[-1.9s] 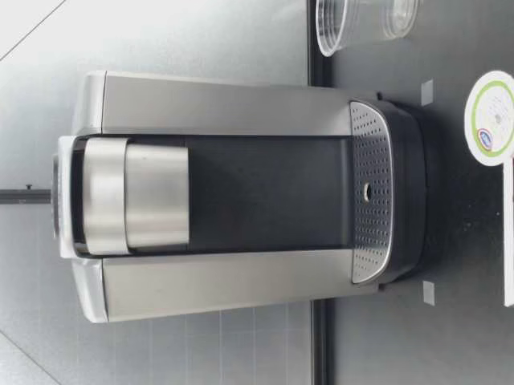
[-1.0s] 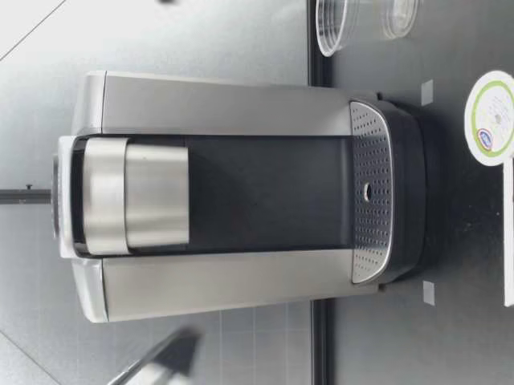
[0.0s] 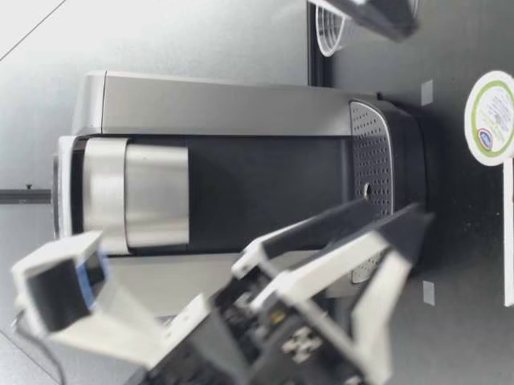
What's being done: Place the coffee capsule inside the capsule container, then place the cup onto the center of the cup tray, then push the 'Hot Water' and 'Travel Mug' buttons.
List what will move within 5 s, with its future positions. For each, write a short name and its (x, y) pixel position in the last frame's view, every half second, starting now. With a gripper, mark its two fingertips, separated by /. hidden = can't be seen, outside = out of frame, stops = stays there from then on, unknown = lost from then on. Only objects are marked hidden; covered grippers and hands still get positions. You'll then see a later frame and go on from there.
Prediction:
white coffee capsule: (498, 119) (498, 119) (498, 119) (498, 119) (498, 119) (498, 118) (488, 125) (441, 167) (393, 209) (374, 225) (374, 225)
left gripper: (432, 211)/(373, 203) (461, 185)/(404, 181) (491, 159)/(435, 158) (512, 136)/(464, 137) (512, 123)/(482, 123) (512, 111)/(491, 113) (503, 123)/(484, 123) (449, 171)/(424, 166) (394, 219)/(363, 210) (372, 238)/(339, 226) (372, 237)/(338, 226)
right gripper: (415, 30)/(399, 39) (441, 44)/(425, 53) (467, 58)/(450, 67) (490, 69)/(474, 77) (502, 67)/(485, 76) (501, 68)/(485, 77) (472, 77)/(456, 85) (328, 116)/(321, 119) (184, 155)/(187, 154) (106, 170)/(113, 167) (72, 169)/(80, 166)

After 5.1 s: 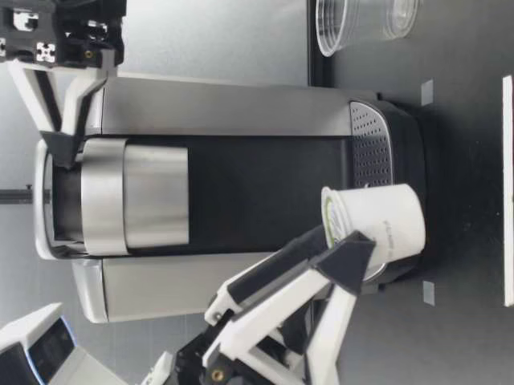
white coffee capsule: (373, 225) (370, 223) (359, 213) (254, 210) (95, 211) (8, 213) (33, 201) (49, 198) (64, 196) (74, 195) (91, 194)
silver coffee machine lid: (85, 197) (57, 197) (35, 197) (24, 197) (18, 197) stops
left gripper: (372, 237)/(338, 225) (369, 235)/(335, 223) (359, 226)/(324, 215) outside outside outside (46, 216)/(5, 206) (67, 208)/(20, 200) (87, 204)/(37, 193) (102, 202)/(49, 193) (92, 203)/(39, 195)
right gripper: (64, 168)/(72, 166) (14, 164)/(21, 161) (2, 162)/(9, 159) outside outside outside outside outside outside outside outside

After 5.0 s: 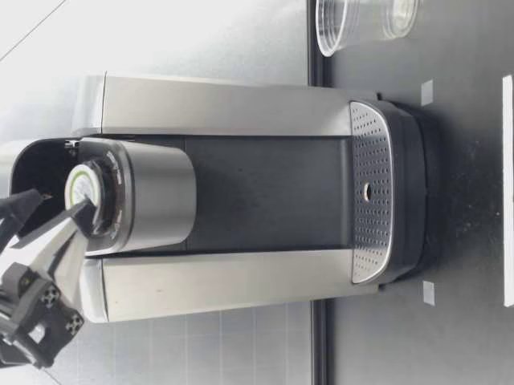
white coffee capsule: (91, 194) (91, 195) (91, 196) (91, 196) (94, 197) (108, 197) hidden hidden hidden hidden hidden
silver coffee machine lid: (14, 197) (14, 197) (14, 197) (14, 197) (20, 197) (49, 198) (77, 197) (90, 197) stops
left gripper: (93, 202)/(40, 193) (54, 236)/(7, 236) (51, 313)/(25, 313) (50, 366)/(33, 363) (47, 377)/(30, 374) (47, 377)/(30, 374) (48, 377)/(30, 374) (56, 378)/(39, 375) (77, 381)/(59, 378) (99, 382)/(82, 378) (108, 383)/(92, 379)
right gripper: outside outside (14, 140)/(22, 137) (25, 152)/(32, 149) (23, 162)/(30, 159) (11, 166)/(19, 163) (25, 170)/(32, 168) (37, 136)/(44, 134) (32, 79)/(39, 75) outside outside

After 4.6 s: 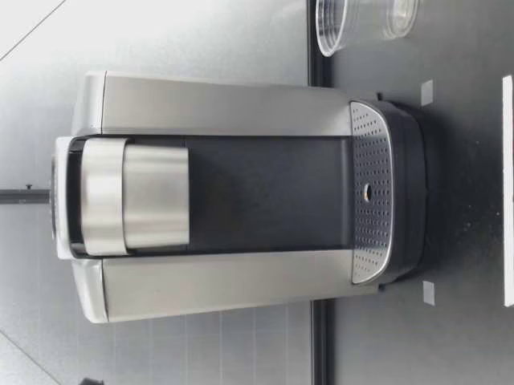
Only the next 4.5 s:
clear plastic cup: (365, 13) (365, 13) (365, 13) (365, 12) (353, 25) (329, 60) (304, 143) (315, 183) (321, 189) (328, 196)
left gripper: (104, 383)/(87, 379) (110, 383)/(93, 380) (116, 383)/(99, 381) (118, 383)/(102, 381) outside outside outside outside outside outside
right gripper: outside outside outside outside outside (287, 17)/(292, 16) (267, 97)/(274, 93) (280, 142)/(287, 137) (287, 147)/(294, 143) (294, 153)/(301, 148)

